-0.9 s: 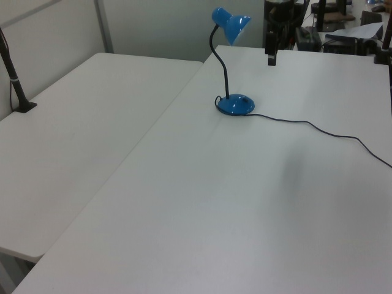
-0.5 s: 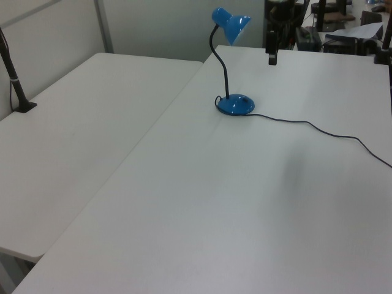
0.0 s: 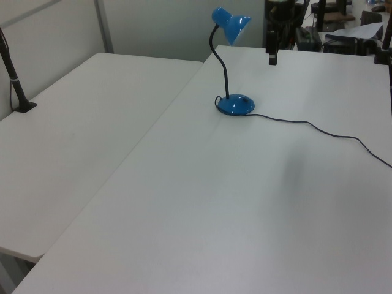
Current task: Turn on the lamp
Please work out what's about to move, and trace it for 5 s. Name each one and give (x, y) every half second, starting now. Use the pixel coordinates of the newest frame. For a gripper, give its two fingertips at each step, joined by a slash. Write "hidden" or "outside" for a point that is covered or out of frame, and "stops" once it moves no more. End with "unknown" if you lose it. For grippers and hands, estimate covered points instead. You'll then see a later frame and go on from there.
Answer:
gripper: (281, 49)/(273, 64) (280, 56)/(275, 63) (278, 58)/(278, 58) (280, 54)/(280, 54) (273, 59)/(273, 59) (261, 83)/(261, 83) (250, 89)/(250, 89) (248, 93)/(248, 93) (246, 93)/(246, 94) stops

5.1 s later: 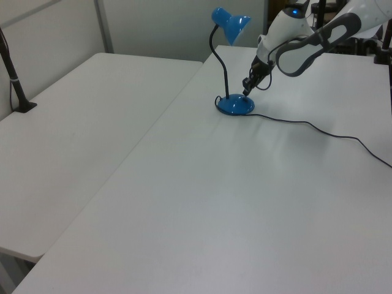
gripper: (246, 94)/(246, 94) (244, 92)/(244, 92) (243, 96)/(243, 96) (243, 98)/(243, 98) (243, 98)/(243, 98) (243, 98)/(243, 98) (249, 101)/(249, 101) (266, 85)/(265, 85) (283, 71)/(283, 72) (285, 60)/(282, 64) (292, 47)/(282, 60)

